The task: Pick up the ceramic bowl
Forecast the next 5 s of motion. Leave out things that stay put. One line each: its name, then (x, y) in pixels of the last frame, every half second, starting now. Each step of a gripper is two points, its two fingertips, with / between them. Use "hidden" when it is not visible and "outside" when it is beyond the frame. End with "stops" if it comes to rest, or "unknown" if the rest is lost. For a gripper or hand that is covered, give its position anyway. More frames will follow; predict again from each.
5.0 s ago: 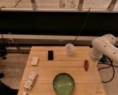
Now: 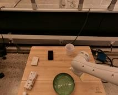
green ceramic bowl: (64, 84) (64, 84) (64, 84) (64, 84) (64, 84) (64, 84) (64, 84) (64, 84) (63, 83) (63, 79) (63, 77)
robot's right gripper: (81, 81)/(69, 71) (80, 82)/(69, 73) (79, 83)/(68, 74) (78, 84)/(67, 74) (78, 84)/(67, 75) (78, 86)/(66, 78) (78, 87)/(66, 79) (76, 86)/(67, 82) (73, 85)/(70, 83) (73, 83)/(71, 83) (72, 81)/(71, 81)

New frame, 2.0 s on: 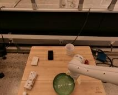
green ceramic bowl: (64, 84) (64, 84) (64, 84) (64, 84) (63, 83) (63, 79) (63, 77) (62, 77) (63, 76) (63, 75) (63, 74)
robot's right gripper: (78, 84)/(67, 75) (78, 86)/(66, 78) (78, 87)/(66, 79) (76, 86)/(67, 82) (73, 85)/(70, 83) (73, 83)/(71, 83) (72, 81)/(71, 81) (72, 80)/(71, 80) (72, 79)/(71, 78) (72, 78)/(71, 77) (73, 77)/(71, 76)

